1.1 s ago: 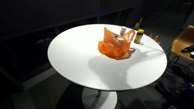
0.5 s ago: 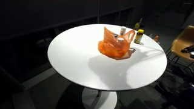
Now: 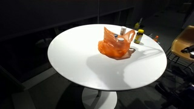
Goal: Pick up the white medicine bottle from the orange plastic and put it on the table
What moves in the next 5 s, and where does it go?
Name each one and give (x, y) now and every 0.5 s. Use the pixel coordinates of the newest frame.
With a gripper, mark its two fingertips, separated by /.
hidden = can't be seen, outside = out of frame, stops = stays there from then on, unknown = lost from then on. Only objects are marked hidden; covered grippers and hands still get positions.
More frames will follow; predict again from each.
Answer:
white medicine bottle: (120, 45) (120, 45) (120, 45) (120, 45) (120, 45) (120, 45) (120, 45) (120, 45) (120, 45) (119, 44) (119, 35)
gripper: outside outside (170, 0)/outside (163, 7)/(153, 7) (161, 8)/(151, 8) (143, 16)/(133, 18) (132, 28)/(123, 30) (126, 35)/(118, 37) (123, 40)/(115, 43) (120, 40)/(116, 41) (120, 33)/(116, 35)

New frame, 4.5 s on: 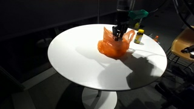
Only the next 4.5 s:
white medicine bottle: (119, 45) (119, 35) (120, 26) (123, 25) (124, 31) (123, 42) (119, 48) (117, 51) stops
gripper: (120, 40)/(116, 41) (120, 34)/(116, 35) (122, 21)/(118, 22) (128, 17)/(124, 17) (126, 24)/(122, 25) (124, 34)/(121, 37) (120, 44)/(118, 47) (116, 44)/(113, 47) (122, 33)/(115, 38) (136, 17)/(128, 20)

